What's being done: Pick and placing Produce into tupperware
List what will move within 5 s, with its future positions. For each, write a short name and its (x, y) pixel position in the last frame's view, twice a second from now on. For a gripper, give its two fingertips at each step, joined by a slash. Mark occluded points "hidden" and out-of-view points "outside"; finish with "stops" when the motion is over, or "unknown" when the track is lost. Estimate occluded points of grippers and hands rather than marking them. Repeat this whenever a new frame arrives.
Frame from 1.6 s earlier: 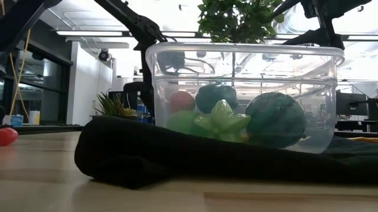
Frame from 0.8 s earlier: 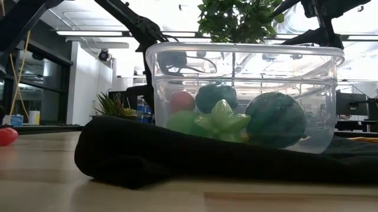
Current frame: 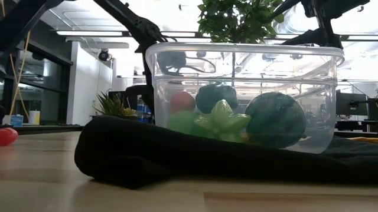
robot's left gripper: (167, 108)/(160, 109) (165, 112)/(157, 113) (161, 116)/(153, 116) (161, 118)/(152, 119) (158, 121)/(149, 122) (158, 121)/(150, 122) (161, 121)/(152, 122) (160, 122)/(151, 122) (160, 124)/(151, 124) stops
robot's right gripper: (269, 20)/(279, 45) (260, 28)/(271, 52) stops

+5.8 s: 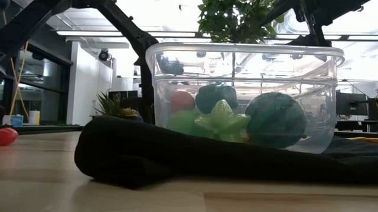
small dark red fruit: hidden hidden hidden hidden (145, 108) (137, 106) (129, 98) (140, 63) (150, 23) (141, 4) (121, 18)
robot's left gripper: (158, 121)/(154, 121) (159, 114)/(156, 114) (162, 111)/(158, 111) (161, 103)/(157, 103) (152, 101)/(148, 100) (141, 99)/(136, 97) (131, 95)/(125, 92) (145, 62)/(139, 59) (163, 15)/(157, 12) (146, 1)/outside (122, 7)/(116, 3)

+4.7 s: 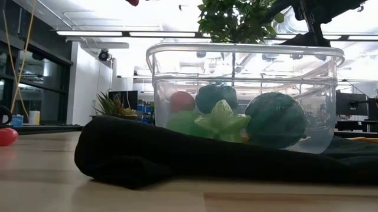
small dark red fruit: (133, 1) (112, 29) (131, 20) (163, 11) (178, 18) (185, 29) (186, 41) (190, 57) (195, 64) (194, 111) (193, 134)
robot's left gripper: outside (109, 21)/(103, 16) (140, 26)/(135, 20) outside (186, 14)/(181, 10) (198, 23)/(192, 19) (193, 36)/(187, 32) (200, 48)/(193, 44) (199, 56)/(192, 53) (202, 57)/(188, 52) (217, 30)/(207, 26)

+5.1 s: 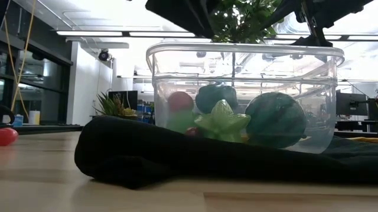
robot's left gripper: (213, 26)/(205, 23) (165, 57)/(160, 53) (123, 46)/(122, 46) (87, 43)/(86, 42) (102, 71)/(103, 70) (122, 89)/(129, 84) (130, 89)/(139, 85) (134, 99)/(143, 97) (132, 112)/(141, 110) (137, 115)/(147, 113) (136, 119)/(145, 117)
robot's right gripper: (260, 31)/(271, 55) (261, 30)/(272, 55) (261, 29)/(272, 55) (261, 29)/(271, 54) (257, 31)/(267, 55) (259, 28)/(267, 55) (263, 26)/(269, 54) (265, 24)/(271, 53) stops

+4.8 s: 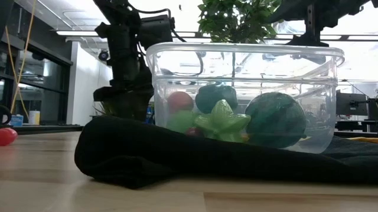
robot's left gripper: (136, 118)/(145, 116) (133, 124)/(142, 123) (134, 124)/(143, 123) (135, 124)/(144, 123) (135, 124)/(143, 123) (137, 124)/(142, 123) (135, 119)/(139, 118) (132, 91)/(135, 88) (125, 35)/(126, 28) outside outside
robot's right gripper: (267, 25)/(272, 53) (267, 25)/(272, 54) (267, 25)/(272, 54) (267, 25)/(272, 54) (267, 25)/(272, 54) (267, 25)/(272, 54) (267, 25)/(272, 54) (266, 25)/(271, 53) (258, 14)/(263, 43) (253, 15)/(261, 44) (251, 11)/(258, 39)

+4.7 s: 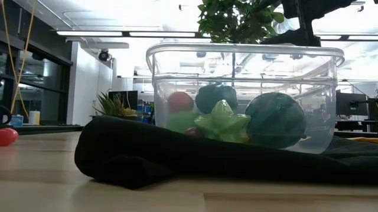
red strawberry: hidden hidden hidden (200, 6) (199, 57) (193, 69) (188, 110) (185, 134) stops
robot's left gripper: outside outside outside outside (203, 47)/(206, 39) (199, 50)/(202, 42) (205, 50)/(212, 32) (182, 3)/outside (110, 1)/outside (19, 42)/(25, 43) outside/(9, 79)
robot's right gripper: (252, 14)/(260, 43) (250, 10)/(258, 39) outside/(257, 26) outside/(274, 24) outside/(283, 21) outside/(283, 22) outside/(282, 22) outside/(283, 23) outside/(283, 24) outside/(280, 21) outside/(268, 30)

